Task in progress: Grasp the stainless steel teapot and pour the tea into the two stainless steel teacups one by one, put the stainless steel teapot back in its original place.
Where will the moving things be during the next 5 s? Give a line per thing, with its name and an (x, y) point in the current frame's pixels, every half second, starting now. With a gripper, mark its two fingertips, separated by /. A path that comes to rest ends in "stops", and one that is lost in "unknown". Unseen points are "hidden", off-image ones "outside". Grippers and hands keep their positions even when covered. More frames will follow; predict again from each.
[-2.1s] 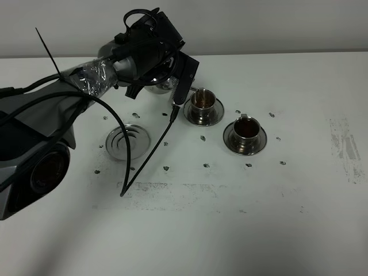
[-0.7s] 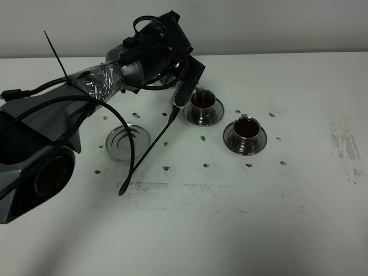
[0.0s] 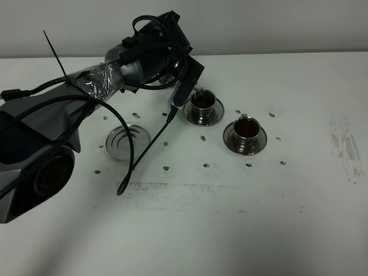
stainless steel teapot: (167, 71) (165, 70) (165, 70) (164, 72) (161, 77) (163, 80) (163, 81) (159, 87) (155, 92) (154, 94) (131, 108)
black robot gripper: (132, 91)/(134, 83) (130, 91)/(132, 82) (130, 90)/(132, 82) (129, 92)/(132, 84) (127, 96)/(129, 88) (130, 100)/(130, 91) (134, 102)/(132, 93) (139, 110)/(135, 102) (143, 116)/(136, 109) (142, 119)/(135, 112) (120, 138)/(112, 131)

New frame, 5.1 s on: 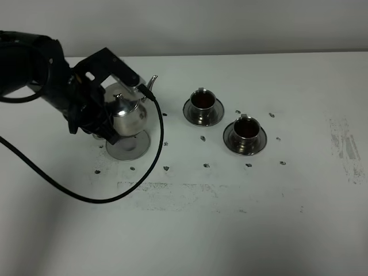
stainless steel teapot: (127, 111) (119, 128) (122, 132) (123, 131) stops
black robot gripper: (115, 141)/(108, 135) (113, 157)/(105, 150) (117, 160)/(109, 153) (119, 160)/(110, 152) (120, 159)/(112, 151) (120, 160)/(112, 153) (120, 160)/(112, 153) (121, 157)/(112, 148) (104, 134)/(99, 121) (87, 109)/(82, 97) outside

